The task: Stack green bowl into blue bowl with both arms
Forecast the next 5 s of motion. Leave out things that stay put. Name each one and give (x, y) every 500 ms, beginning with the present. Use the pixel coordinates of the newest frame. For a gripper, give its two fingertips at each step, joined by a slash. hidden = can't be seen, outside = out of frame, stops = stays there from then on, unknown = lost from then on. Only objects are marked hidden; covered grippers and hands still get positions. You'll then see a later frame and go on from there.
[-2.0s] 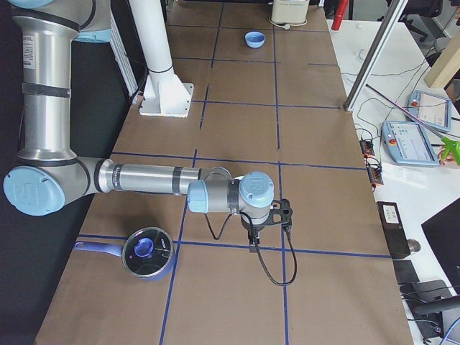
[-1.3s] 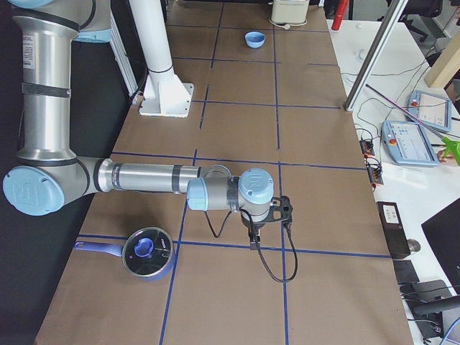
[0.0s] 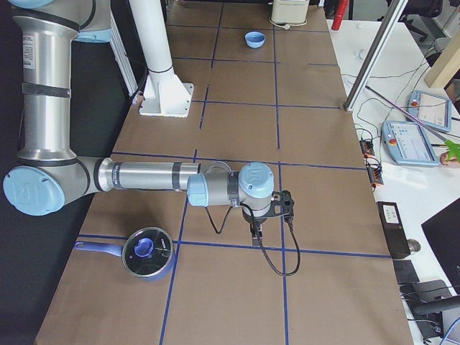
blue bowl: (254, 40) (254, 40) (254, 40) (254, 40) (254, 40) (254, 40) (258, 48) (261, 56) (261, 67) (257, 81) (254, 94)
robot's left gripper: outside/(254, 2) (254, 14)/(254, 18) (250, 28)/(251, 32) (250, 33)/(251, 38) (250, 36)/(251, 40) (251, 41)/(251, 42) (250, 40)/(250, 40) (258, 44)/(258, 44) (256, 73)/(256, 74) (250, 90)/(250, 91) (249, 89)/(251, 92)
robot's right gripper: (254, 214)/(256, 239) (255, 209)/(257, 234) (256, 208)/(257, 233) (256, 208)/(257, 233) (256, 208)/(257, 233) (256, 208)/(257, 233) (256, 208)/(257, 233) (260, 204)/(259, 229) (261, 200)/(261, 225) (264, 196)/(263, 221) (264, 195)/(263, 220)

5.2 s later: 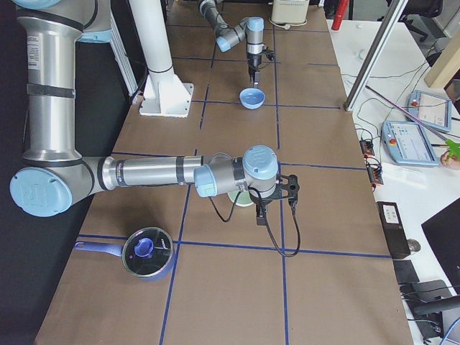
green bowl: (243, 195) (243, 195) (243, 195) (244, 193) (251, 174) (260, 146) (270, 118) (269, 102) (260, 93) (254, 88) (253, 89)
robot's left gripper: (252, 85)/(254, 89) (259, 56)/(265, 60) (259, 35)/(264, 38) (258, 31)/(263, 34) (257, 29)/(262, 33) (257, 30)/(261, 33) (257, 28)/(261, 33) (261, 19)/(262, 25) (265, 13)/(264, 19) (267, 8)/(266, 15) (267, 7)/(266, 14)
robot's right gripper: (263, 195)/(262, 219) (260, 187)/(259, 210) (246, 191)/(245, 212) (241, 196)/(241, 216) (242, 202)/(242, 208) (246, 188)/(246, 189) (268, 140)/(267, 141) (269, 109)/(269, 110) (260, 96)/(260, 97) (252, 96)/(252, 97) (250, 96)/(250, 97)

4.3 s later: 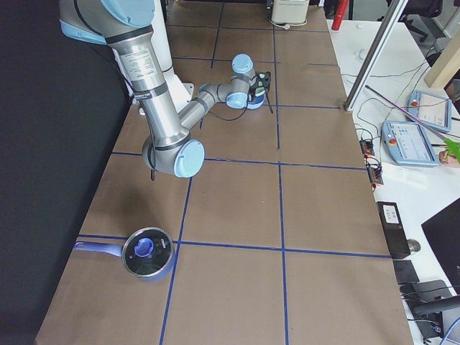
robot's left gripper: (267, 8)/(266, 15) (267, 7)/(266, 14) (267, 7)/(266, 14) (267, 7)/(266, 14) (267, 7)/(266, 13) (265, 6)/(265, 13) (264, 1)/(265, 8) outside/(258, 4) (254, 0)/(253, 5) stops
robot's right gripper: (254, 96)/(254, 96) (250, 96)/(250, 97) (250, 97)/(250, 98) (253, 96)/(253, 100) (255, 90)/(254, 105) (267, 94)/(265, 110) (279, 121)/(283, 138) (286, 163)/(295, 181) (274, 201)/(281, 224) (259, 219)/(263, 244) (247, 222)/(248, 248)

